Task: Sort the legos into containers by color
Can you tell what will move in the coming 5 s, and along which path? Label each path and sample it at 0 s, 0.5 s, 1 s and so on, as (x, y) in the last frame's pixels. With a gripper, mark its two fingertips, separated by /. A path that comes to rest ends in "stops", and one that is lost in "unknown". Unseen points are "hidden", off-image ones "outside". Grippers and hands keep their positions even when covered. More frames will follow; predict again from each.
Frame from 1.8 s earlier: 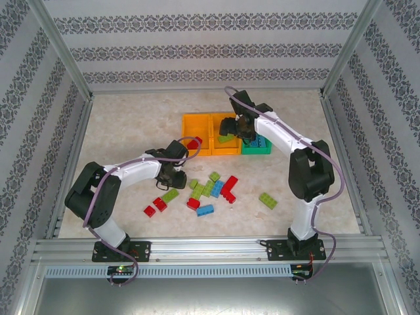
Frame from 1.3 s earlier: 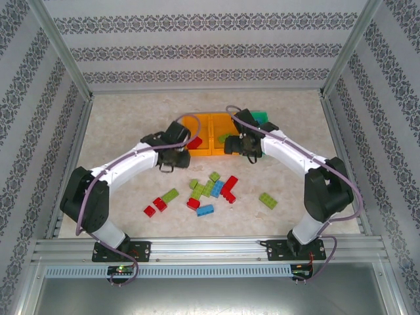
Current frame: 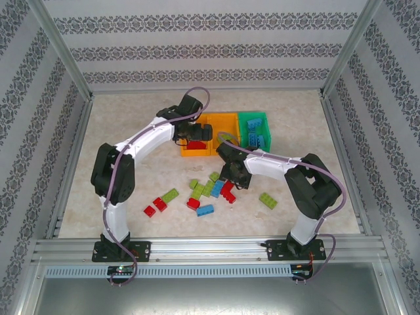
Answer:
red rectangular brick: (230, 184) (231, 182) (206, 145) (201, 128) (191, 127) (193, 131) stops
robot's left gripper: (185, 136)/(206, 136) (177, 138)/(199, 137) (161, 150)/(184, 151) (150, 171)/(174, 171) (147, 191)/(171, 188) (144, 202)/(167, 197) (141, 214)/(163, 210) (139, 220)/(159, 215) stops
robot's right gripper: (226, 179)/(240, 184) (229, 177)/(238, 180) (206, 134)/(214, 136) (200, 122)/(208, 125) (193, 119)/(207, 125) (192, 122)/(208, 127) (193, 123)/(209, 129) (193, 123)/(209, 129) stops

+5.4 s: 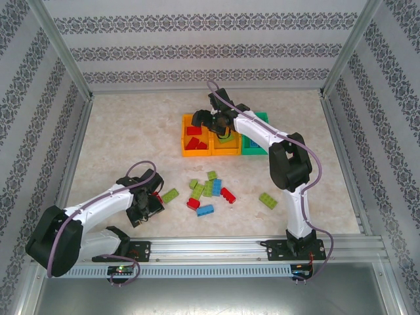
red rectangular brick: (156, 199) (155, 198) (155, 195) (156, 192) stops
robot's left gripper: (141, 221)/(157, 212) (143, 219)/(156, 211) (145, 215)/(153, 211) (149, 198)/(155, 195) (162, 159)/(168, 156) (192, 135)/(199, 134) (193, 134)/(206, 133) (180, 128)/(202, 126) (165, 139)/(188, 137) (153, 141)/(176, 139) (146, 152)/(169, 149)
robot's right gripper: (196, 124)/(212, 130) (196, 124)/(212, 129) (197, 124)/(212, 130) (199, 125)/(215, 131) (205, 128)/(222, 134) (226, 153)/(244, 155) (220, 180)/(237, 175) (218, 191)/(233, 185) (223, 199)/(236, 192) (227, 193)/(232, 190) (201, 148)/(205, 147)

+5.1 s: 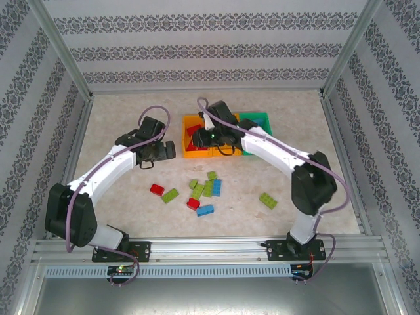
red rectangular brick: (157, 190) (157, 190) (157, 190) (157, 190) (157, 190) (156, 191) (174, 165) (192, 139) (200, 131) stops
robot's left gripper: (145, 155)/(169, 152) (146, 178)/(169, 171) (149, 194)/(169, 181) (151, 200)/(167, 184) (154, 196)/(166, 183) (155, 194)/(160, 189) (169, 144)/(174, 140) (193, 122)/(199, 119) (194, 128)/(209, 122) (183, 132)/(202, 125) (165, 146)/(185, 137)
robot's right gripper: (196, 141)/(200, 140) (198, 131)/(203, 132) (194, 130)/(205, 132) (190, 126)/(204, 129) (201, 131)/(216, 135) (223, 140)/(239, 145) (235, 162)/(252, 166) (233, 164)/(250, 169) (223, 174)/(241, 175) (207, 172)/(225, 171) (205, 176)/(218, 172)

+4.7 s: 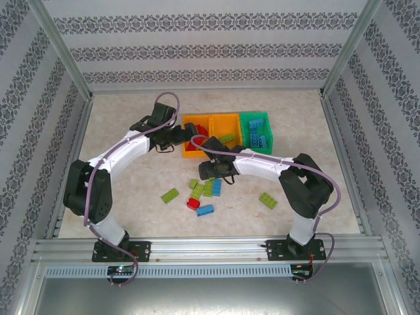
small green brick: (212, 175) hidden hidden hidden hidden (220, 131) hidden hidden hidden hidden (223, 128)
long green brick: (170, 196) (170, 196) (170, 196) (170, 196) (170, 196) (170, 196) (170, 195) (170, 195) (169, 195) (173, 189) (189, 173)
robot's left gripper: (174, 142)/(194, 134) (161, 147)/(181, 139) (154, 147)/(175, 139) (149, 163)/(172, 160) (151, 182)/(173, 182) (155, 189)/(177, 191) (158, 193)/(178, 197) (159, 193)/(179, 198) (166, 194)/(175, 197) (169, 192)/(175, 193) (185, 169)/(191, 170)
robot's right gripper: (205, 174)/(221, 171) (206, 177)/(216, 174) (212, 158)/(219, 157) (222, 132)/(229, 133) (219, 130)/(227, 132) (215, 129)/(229, 132) (215, 130)/(230, 133) (215, 130)/(230, 133) (217, 129)/(232, 133) (218, 124)/(233, 128) (227, 121)/(242, 126)

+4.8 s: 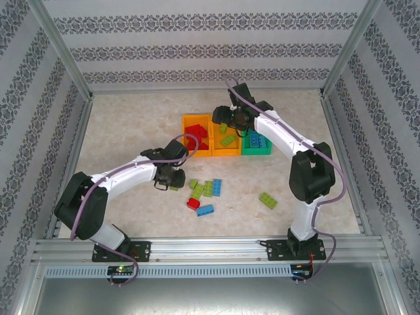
long green brick: (175, 182) (205, 162) (223, 142) (225, 138) (219, 139) stops
long green brick: (268, 201) (268, 201) (268, 201) (268, 201) (268, 201) (268, 201) hidden hidden hidden (215, 135) (215, 135)
robot's left gripper: (173, 182)/(180, 183) (203, 161)/(209, 162) (227, 137)/(232, 137) (221, 136)/(230, 137) (214, 136)/(235, 137) (210, 132)/(231, 133) (192, 141)/(214, 144) (178, 155)/(200, 160) (176, 165)/(198, 170) (179, 180)/(196, 184) (182, 183)/(196, 186)
robot's right gripper: (218, 119)/(233, 123) (244, 127)/(259, 133) (258, 157)/(274, 163) (262, 191)/(280, 199) (259, 196)/(278, 207) (261, 200)/(276, 207) (244, 175)/(259, 178) (217, 136)/(231, 139) (213, 131)/(228, 135) stops

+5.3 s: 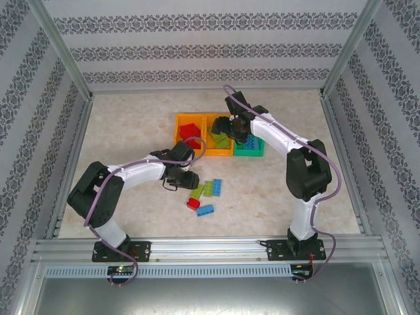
robot's left gripper: (183, 183)/(194, 185) (183, 183)/(192, 185) (182, 183)/(193, 184) (183, 183)/(190, 184) (195, 162)/(202, 163) (218, 136)/(224, 136) (208, 135)/(228, 134) (191, 138)/(213, 137) (185, 146)/(207, 146) (183, 146)/(205, 145) (182, 147)/(204, 147)
robot's right gripper: (217, 132)/(233, 137) (218, 133)/(235, 139) (219, 133)/(236, 138) (220, 131)/(237, 137) (238, 137)/(255, 144) (242, 173)/(260, 178) (233, 180)/(251, 184) (213, 184)/(232, 185) (213, 186)/(228, 187) (229, 189)/(241, 190) (232, 187)/(239, 187)

